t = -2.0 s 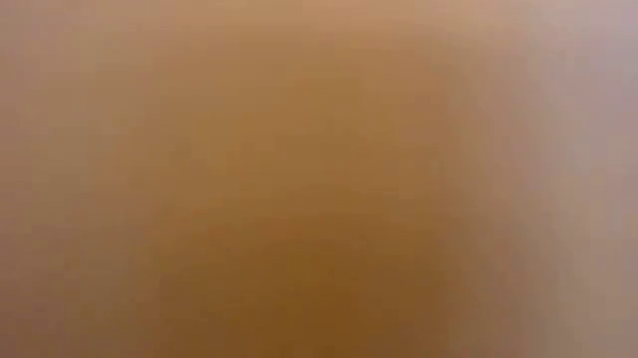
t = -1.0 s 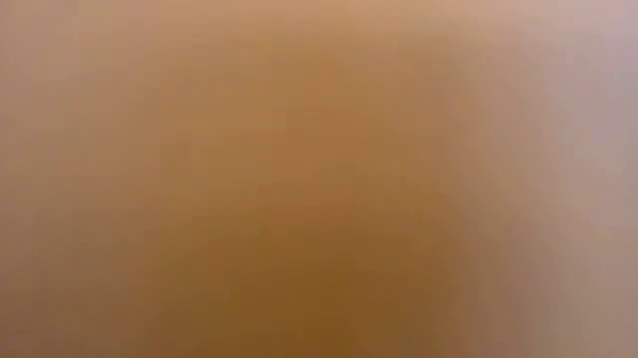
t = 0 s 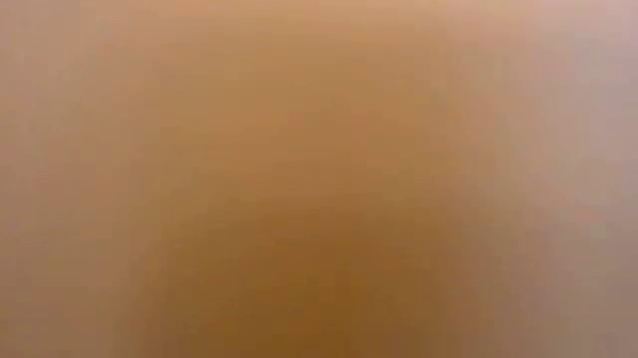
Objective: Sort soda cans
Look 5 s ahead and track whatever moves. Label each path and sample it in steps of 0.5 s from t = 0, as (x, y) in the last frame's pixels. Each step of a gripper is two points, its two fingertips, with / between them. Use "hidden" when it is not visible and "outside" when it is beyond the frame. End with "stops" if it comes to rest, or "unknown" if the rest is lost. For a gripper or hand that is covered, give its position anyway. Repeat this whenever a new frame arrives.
tan plastic container: (319, 179) (319, 179) (319, 179) (319, 179) (319, 179) (332, 179) (348, 178) (365, 178) (393, 177) (405, 176) (405, 176)

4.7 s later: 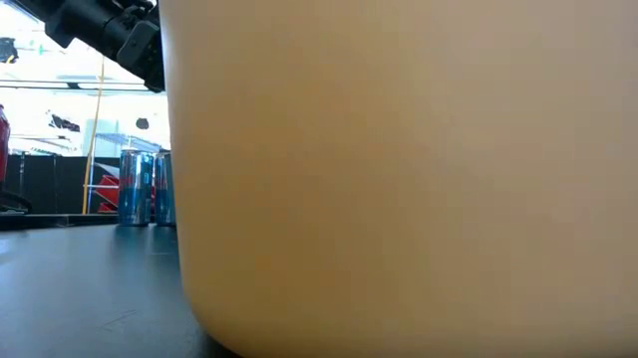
black robot gripper: (242, 123)/(227, 127) (239, 129)/(224, 133) (232, 144)/(218, 148) (227, 165)/(212, 169) (229, 176)/(214, 180) stops

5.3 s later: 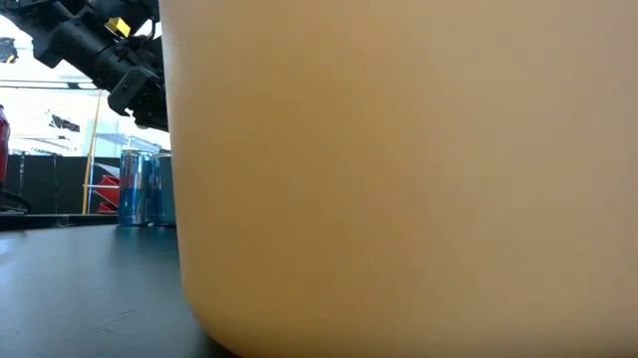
black robot gripper: (232, 173)/(218, 176) (232, 174)/(217, 177) (234, 171)/(218, 175) (257, 134)/(241, 138) (277, 48)/(261, 54) (287, 60)/(271, 66) (295, 68)/(279, 74) (298, 58)/(282, 64) (301, 48)/(285, 54) (304, 32)/(288, 38) (306, 27)/(290, 33)

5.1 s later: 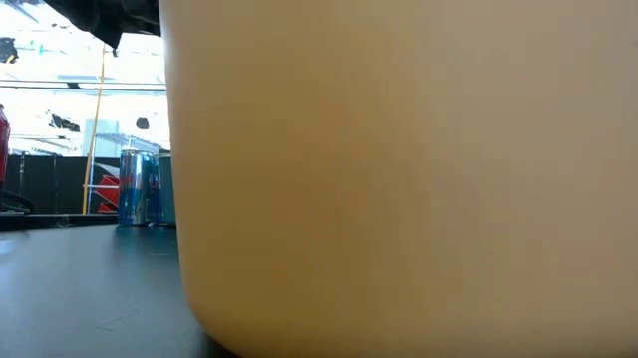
black robot gripper: (306, 28)/(290, 34) (307, 24)/(291, 30) (309, 15)/(293, 21) outside outside outside outside outside outside outside (291, 99)/(275, 105)

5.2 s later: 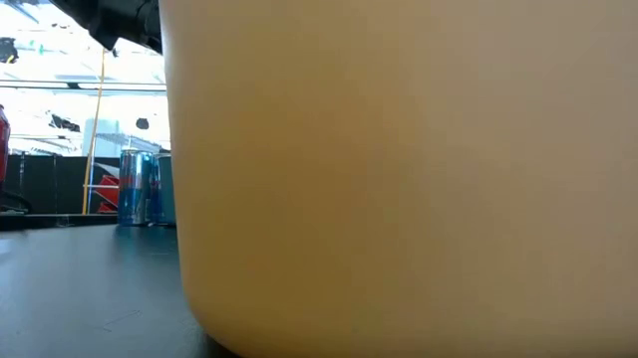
black robot gripper: (291, 99)/(275, 105) (291, 100)/(275, 106) (290, 102)/(274, 108) (289, 105)/(273, 111) (289, 106)/(273, 112) (287, 110)/(271, 116) (287, 109)/(271, 115) (292, 95)/(276, 101) (299, 70)/(283, 76) stops

